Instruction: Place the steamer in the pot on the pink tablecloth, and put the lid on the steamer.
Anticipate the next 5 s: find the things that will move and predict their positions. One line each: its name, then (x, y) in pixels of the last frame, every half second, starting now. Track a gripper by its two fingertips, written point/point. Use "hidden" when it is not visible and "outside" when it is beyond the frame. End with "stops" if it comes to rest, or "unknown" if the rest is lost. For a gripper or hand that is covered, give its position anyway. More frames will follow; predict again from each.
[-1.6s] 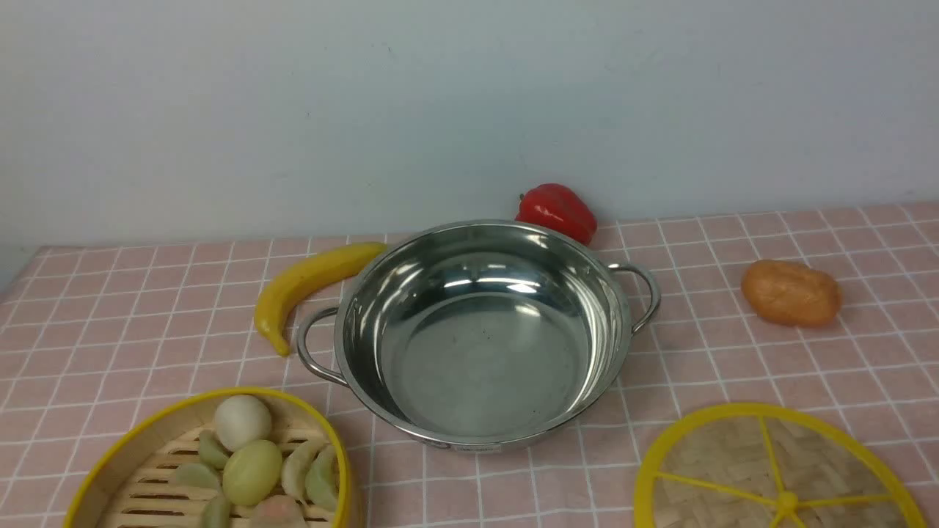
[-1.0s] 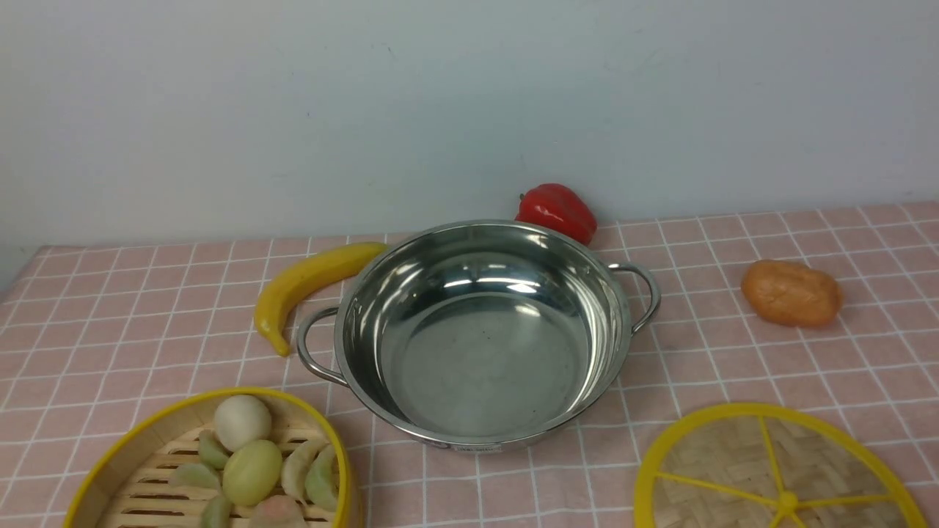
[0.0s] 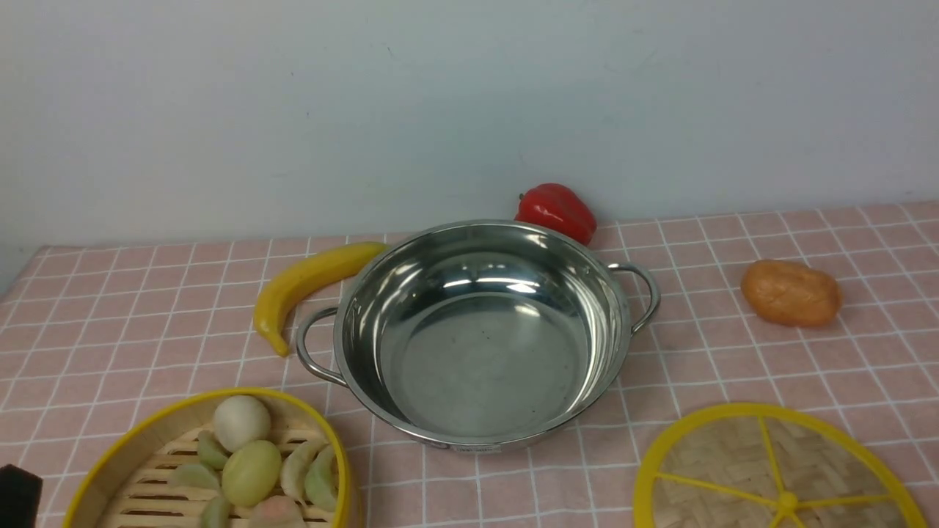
bamboo steamer basket with food: (210, 500) (210, 500) (210, 500) (210, 500) (210, 500) (212, 483) (176, 351) (301, 265) (418, 278) (447, 303) (470, 325)
robot's left gripper: (2, 492)/(29, 477) (157, 523)/outside outside outside outside outside (235, 473)/(239, 478) (341, 316)/(342, 322) (447, 356)/(447, 361) (472, 390)/(473, 395) (486, 406)/(488, 415)

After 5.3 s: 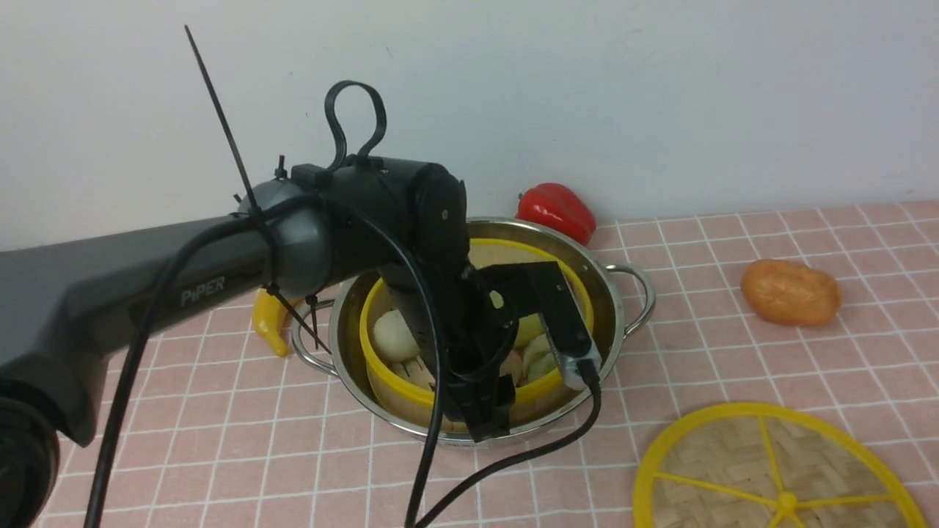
robot's left gripper: (488, 388)/(498, 430) (347, 254)/(366, 278) (29, 36)/(36, 39) (150, 204)/(161, 209) (56, 299)/(68, 305) outside/(7, 222) (41, 180)/(54, 184) (41, 185)/(58, 190) (41, 196)/(62, 203) (40, 201)/(65, 208) (39, 205)/(67, 213)
robot's right gripper: outside outside outside outside outside outside (862, 494)/(888, 477) (801, 520)/(827, 501) (774, 510)/(800, 494) (775, 507)/(802, 492) (794, 506)/(809, 498)

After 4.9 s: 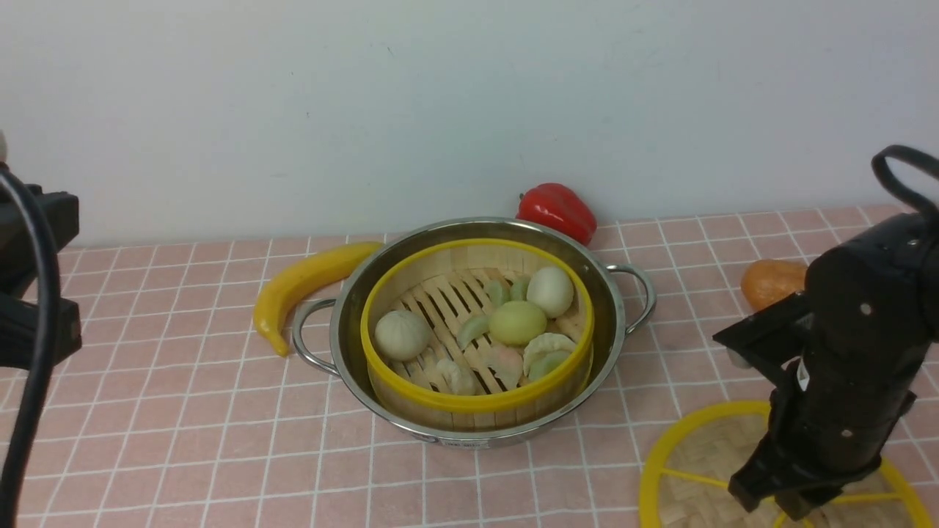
yellow-rimmed woven steamer lid: (789, 503) (785, 459) (770, 340) (599, 227) (524, 274) (498, 280) (483, 282) (483, 290) (483, 292) (468, 295) (463, 300)
robot's right gripper: (794, 506)/(812, 496) (789, 451)/(806, 443) (788, 308)/(804, 298) (624, 192)/(637, 181) (523, 245)/(532, 233) (510, 266)/(517, 253) (493, 248)/(499, 236) (487, 262)/(494, 250) (487, 263)/(494, 251) (471, 259)/(480, 244) (465, 240)/(470, 232)

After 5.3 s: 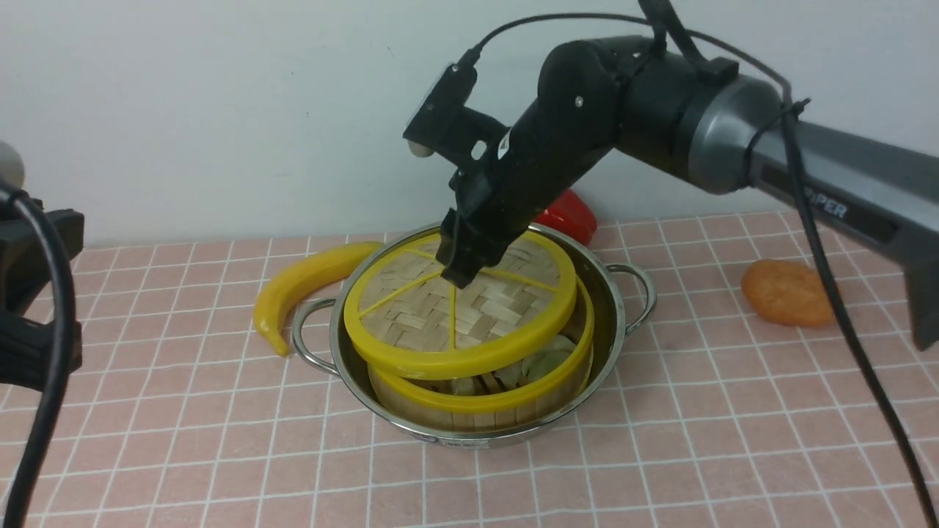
yellow-rimmed woven steamer lid: (461, 302) (463, 304) (468, 306) (480, 315) (497, 312) (478, 317) stops
robot's right gripper: (447, 259)/(460, 240) (428, 268)/(447, 242) (441, 269)/(451, 258) (456, 275)/(466, 264) (467, 272)/(477, 261) (457, 276)/(466, 265) (459, 285)/(469, 274) (457, 288)/(478, 266) (484, 86)/(484, 86) outside outside

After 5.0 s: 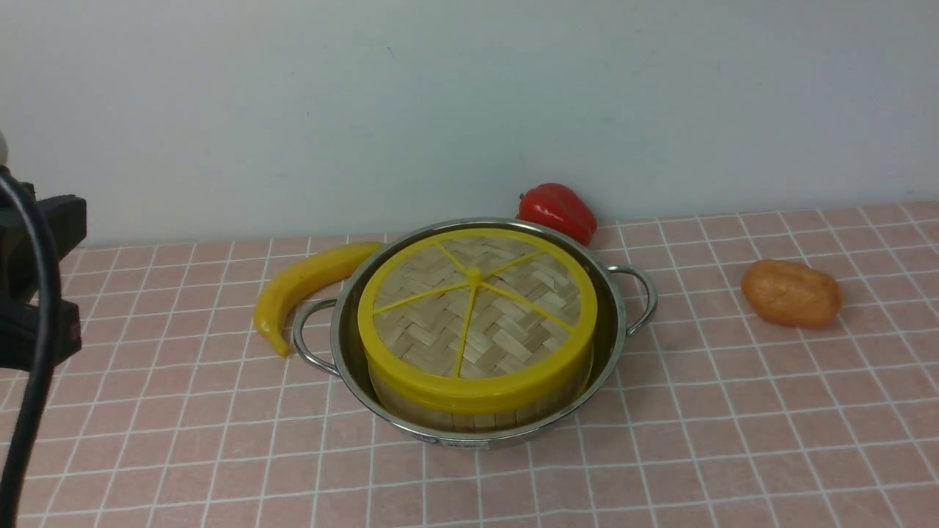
robot's left gripper: (31, 201)/(75, 215) (31, 201)/(76, 215) (31, 200)/(79, 216) (35, 201)/(84, 217) (34, 201)/(85, 217) (34, 201)/(85, 217) (34, 201)/(85, 217) outside (21, 506)/(67, 506) outside outside

